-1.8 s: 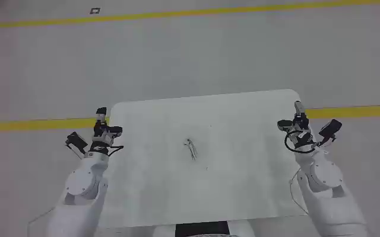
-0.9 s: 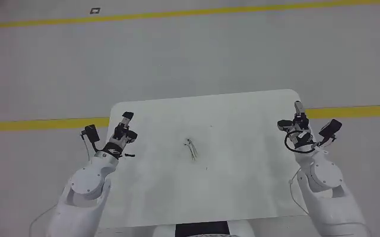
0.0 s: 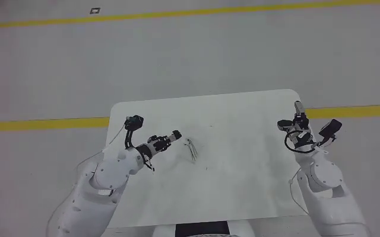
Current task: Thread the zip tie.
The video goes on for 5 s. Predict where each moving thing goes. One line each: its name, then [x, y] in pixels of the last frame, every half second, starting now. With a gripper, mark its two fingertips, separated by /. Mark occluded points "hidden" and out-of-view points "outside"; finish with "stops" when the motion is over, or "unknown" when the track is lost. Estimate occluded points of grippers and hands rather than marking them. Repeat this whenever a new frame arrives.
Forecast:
robot's left gripper: [154, 139]/[177, 130] [155, 145]/[183, 143] [160, 143]/[192, 151] [157, 142]/[190, 151] [164, 138]/[196, 148] [169, 142]/[201, 151] [167, 142]/[199, 148] [168, 142]/[199, 146] [169, 144]/[201, 148] [170, 143]/[201, 146] [177, 145]/[195, 146]

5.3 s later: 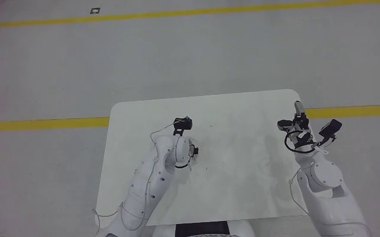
robot's left gripper: [180, 146]/[195, 147] [182, 148]/[193, 149] [185, 148]/[193, 149] [185, 146]/[192, 147] [186, 146]/[193, 146] [188, 147]/[193, 148] [190, 147]/[190, 147] [188, 148]/[188, 148] [188, 147]/[190, 147] [186, 147]/[191, 148] [185, 148]/[191, 148]

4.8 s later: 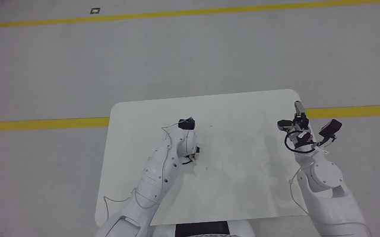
black zip tie: hidden hidden hidden [192, 153] [192, 153] [190, 152] [189, 150] [189, 148] [186, 145] [185, 138] [185, 138]
robot's left gripper: [185, 147]/[192, 148] [185, 148]/[191, 149] [187, 148]/[190, 148] [188, 148]/[188, 148] [187, 148]/[187, 148] [185, 146]/[185, 146] [188, 144]/[188, 144] [189, 144]/[189, 144] [185, 137]/[185, 137] [184, 132]/[184, 131] [184, 132]/[184, 131]

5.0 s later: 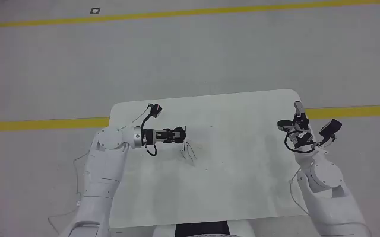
black zip tie: [185, 138] [185, 138] [185, 136] [186, 133] [186, 133] [186, 134] [188, 140] [189, 146] [190, 150] stops
robot's left gripper: [184, 132]/[184, 131] [184, 132]/[184, 131] [184, 128]/[184, 128] [185, 126]/[185, 126] [185, 126]/[185, 126] [185, 126]/[185, 126] [190, 138]/[190, 138] [189, 142]/[189, 142] stops
robot's right gripper: [299, 100]/[282, 120] [299, 100]/[282, 120] [299, 100]/[282, 120] [299, 100]/[282, 120] [261, 99]/[254, 115] [228, 103]/[229, 117] [212, 114]/[208, 133] [207, 115]/[204, 136] [205, 109]/[198, 137] [201, 115]/[197, 137] [194, 127]/[194, 133]

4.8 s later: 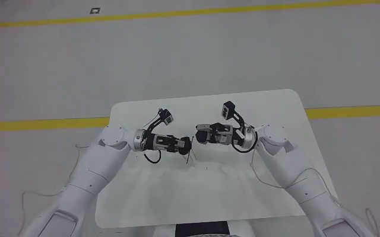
black zip tie: [190, 150] [190, 150] [190, 150] [190, 150] [191, 149] [195, 143] [205, 133] [209, 128] [209, 120] [207, 113] [203, 113]
robot's left gripper: [189, 143]/[189, 143] [189, 143]/[189, 143] [189, 143]/[189, 143] [189, 143]/[189, 143] [189, 143]/[189, 143] [188, 146]/[187, 139] [184, 145]/[182, 135] [181, 142]/[179, 132] [183, 135]/[176, 122] [188, 127]/[179, 113] [191, 126]/[183, 111]
robot's right gripper: [196, 123]/[195, 133] [192, 131]/[193, 136] [191, 132]/[192, 136] [190, 133]/[190, 136] [190, 134]/[190, 134] [194, 128]/[194, 128] [208, 120]/[208, 120] [214, 115]/[214, 115] [216, 108]/[216, 108] [215, 101]/[215, 102] [210, 102]/[209, 103]

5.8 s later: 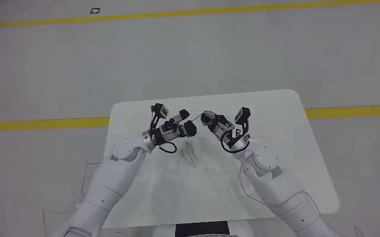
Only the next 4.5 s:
black zip tie: [195, 118] [191, 125] [193, 123] [195, 123] [193, 123] [192, 123] [191, 123] [191, 123] [191, 124] [188, 129]
robot's left gripper: [194, 125]/[185, 110] [195, 126]/[187, 110] [195, 126]/[188, 110] [194, 123]/[189, 112] [193, 120]/[190, 111] [194, 119]/[192, 111] [194, 118]/[192, 112] [193, 117]/[193, 116] [191, 118]/[191, 118] [189, 123]/[189, 122]
robot's right gripper: [203, 109]/[203, 109] [199, 115]/[198, 115] [201, 114]/[201, 114] [203, 114]/[203, 114] [203, 115]/[203, 115] [200, 115]/[200, 115] [199, 115]/[199, 115] [200, 115]/[200, 115] [205, 107]/[203, 121] [206, 109]/[201, 130]

